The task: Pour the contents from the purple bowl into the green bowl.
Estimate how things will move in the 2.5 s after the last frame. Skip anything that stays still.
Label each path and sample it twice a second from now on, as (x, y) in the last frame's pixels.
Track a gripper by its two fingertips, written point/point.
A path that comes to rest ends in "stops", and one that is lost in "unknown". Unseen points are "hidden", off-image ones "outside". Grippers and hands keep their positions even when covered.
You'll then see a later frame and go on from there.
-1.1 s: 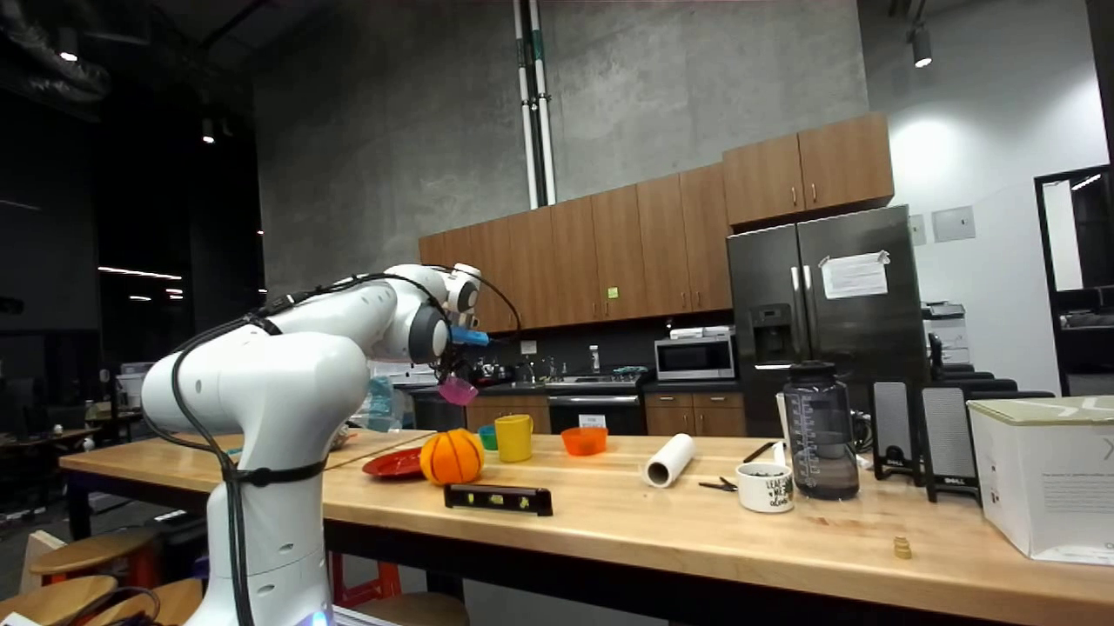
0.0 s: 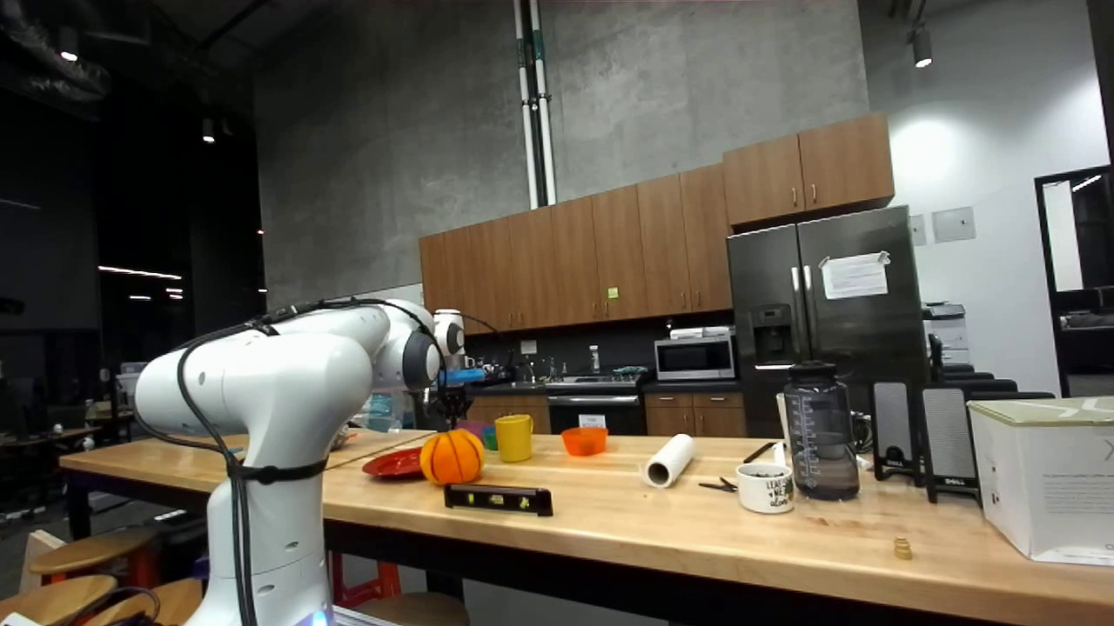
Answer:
gripper: (455, 430)/(454, 430) (451, 430)/(446, 431) (458, 412)/(438, 416) (464, 383)/(436, 389) (466, 377)/(437, 379) (467, 373)/(436, 371)

